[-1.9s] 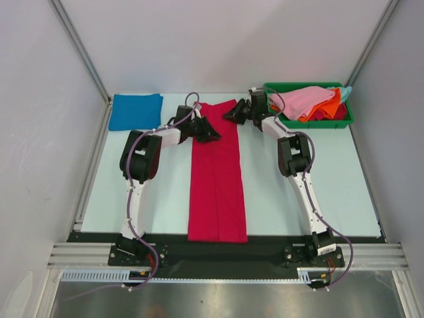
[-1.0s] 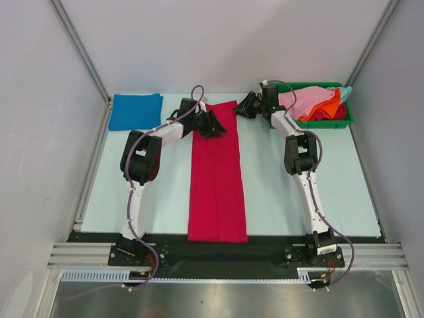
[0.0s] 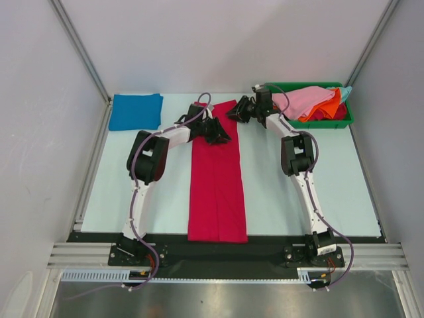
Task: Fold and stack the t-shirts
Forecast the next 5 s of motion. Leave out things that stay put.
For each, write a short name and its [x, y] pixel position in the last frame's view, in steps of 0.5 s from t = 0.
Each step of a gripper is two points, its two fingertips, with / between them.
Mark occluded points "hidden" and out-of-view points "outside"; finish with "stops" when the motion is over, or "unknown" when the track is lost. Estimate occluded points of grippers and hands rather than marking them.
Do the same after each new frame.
crimson t-shirt: [217, 174] [217, 174] [217, 174] [217, 174] [217, 174] [217, 174] [217, 174] [217, 174] [216, 162] [216, 150] [215, 146]
robot's left gripper: [227, 142]/[231, 140] [227, 146]/[232, 143] [203, 150]/[210, 148] [186, 206]/[194, 201] [186, 227]/[195, 223] [182, 238]/[191, 234] [187, 239]/[196, 234] [190, 238]/[194, 236] [199, 212]/[199, 212] [197, 163]/[197, 163] [195, 154]/[195, 154]
robot's right gripper: [227, 115]/[230, 117] [231, 109]/[234, 112] [232, 104]/[239, 109] [237, 183]/[250, 186] [248, 231]/[259, 235] [245, 238]/[255, 241] [242, 236]/[250, 239] [241, 237]/[246, 239] [236, 213]/[236, 213] [233, 165]/[233, 165] [235, 152]/[235, 152]

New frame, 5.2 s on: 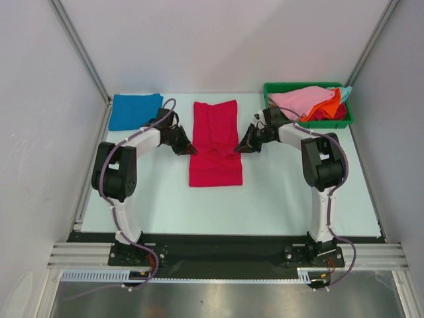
robot's left gripper: [196, 152]/[196, 152] [197, 148]/[197, 148] [195, 147]/[197, 145] [184, 134]/[191, 131] [210, 151]/[213, 149] [205, 143]/[208, 140] [200, 144]/[203, 142] [204, 175]/[206, 173] [190, 184]/[195, 180] [186, 198]/[191, 191] [185, 193]/[187, 186]
robot's right gripper: [235, 152]/[235, 152] [235, 146]/[235, 146] [236, 143]/[238, 145] [245, 131]/[251, 135] [227, 151]/[228, 152] [234, 136]/[234, 137] [243, 136]/[245, 137] [225, 178]/[227, 179] [248, 176]/[253, 181] [235, 179]/[241, 186] [240, 179]/[245, 188]

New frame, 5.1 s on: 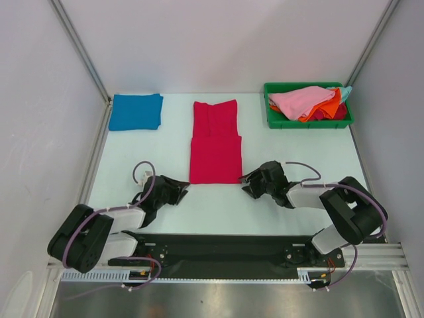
crimson t-shirt: [215, 144] [215, 144] [216, 144] [217, 145] [216, 157] [216, 169] [216, 178] [214, 165] [214, 159] [215, 155] [215, 153]
robot's left gripper: [186, 190]/[188, 183] [189, 185]/[192, 178] [191, 182]/[192, 179] [194, 180]/[194, 180] [193, 195]/[193, 195] [187, 203]/[187, 203] [184, 216]/[184, 216] [185, 153]/[185, 153] [191, 137]/[191, 137] [194, 131]/[194, 131] [190, 125]/[193, 123]
robot's right gripper: [239, 179]/[243, 187] [236, 176]/[239, 183] [237, 176]/[239, 182] [242, 179]/[242, 180] [245, 190]/[245, 190] [247, 208]/[248, 209] [247, 203]/[247, 203] [240, 158]/[240, 158] [238, 138]/[239, 139] [238, 138]/[238, 138] [243, 120]/[250, 125]

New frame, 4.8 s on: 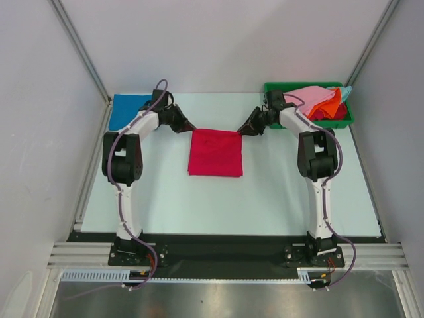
crimson t-shirt: [215, 153] [215, 153] [216, 152] [218, 148] [221, 145] stops
robot's left gripper: [195, 128]/[195, 128] [182, 123]/[185, 121] [208, 136]/[209, 134] [205, 129]/[205, 128] [199, 115]/[200, 113] [211, 121]/[212, 119] [214, 147]/[215, 146] [217, 145]/[218, 143] [212, 164]/[213, 162] [224, 152]/[226, 150] [227, 163]/[228, 162]
robot's right gripper: [239, 132]/[241, 134] [253, 128]/[255, 129] [226, 138]/[226, 138] [234, 128]/[234, 128] [235, 117]/[235, 118] [236, 122]/[237, 123] [235, 136]/[236, 137] [232, 136]/[233, 137] [243, 157]/[244, 158] [240, 144]/[241, 145] [233, 132]/[234, 133]

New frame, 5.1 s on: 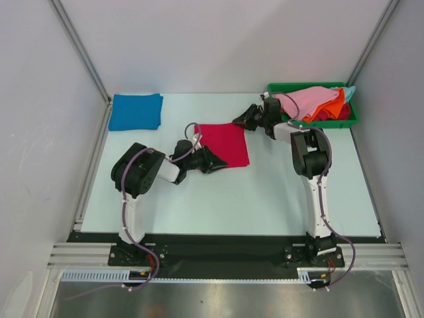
robot's left gripper: [226, 164]/[227, 163] [196, 152]/[203, 149] [170, 187]/[182, 178] [159, 195]/[170, 180] [161, 194]/[169, 178] [160, 194]/[167, 177] [160, 193]/[167, 175] [166, 188]/[172, 170] [186, 171]/[191, 153] [195, 163]/[200, 146] [200, 158]/[203, 140]
robot's right gripper: [234, 121]/[235, 123] [227, 128]/[237, 129] [214, 181]/[235, 165] [219, 206]/[221, 187] [213, 194]/[208, 179] [207, 177]/[203, 165] [203, 170]/[202, 164] [205, 166]/[205, 166] [209, 160]/[209, 160] stops

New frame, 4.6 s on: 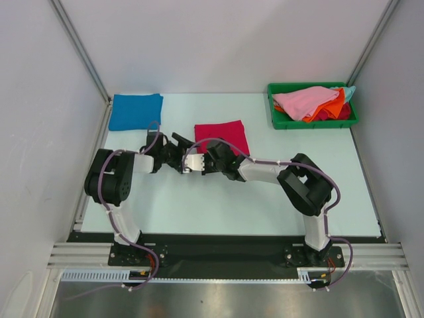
crimson t-shirt: [221, 140] [221, 139] [221, 137] [221, 137] [219, 140] [215, 142] [189, 129] [171, 121] [161, 114] [156, 107] [153, 104]
robot's left gripper: [196, 163]/[200, 146] [200, 156]/[204, 139] [202, 153]/[206, 137] [203, 147]/[207, 134] [205, 141]/[206, 135] [202, 138]/[202, 137] [179, 126]/[180, 126] [158, 97]/[159, 97] [155, 93]/[156, 93] [149, 85]/[149, 85] [150, 84]/[151, 84]
robot's right gripper: [208, 160]/[208, 160] [208, 159]/[208, 159] [206, 152]/[206, 152] [206, 150]/[206, 150] [205, 149]/[205, 149] [204, 150]/[216, 132] [234, 164]/[254, 150] [237, 178]/[257, 164] [243, 172]/[262, 158] [241, 174]/[260, 160] [237, 171]/[256, 157]

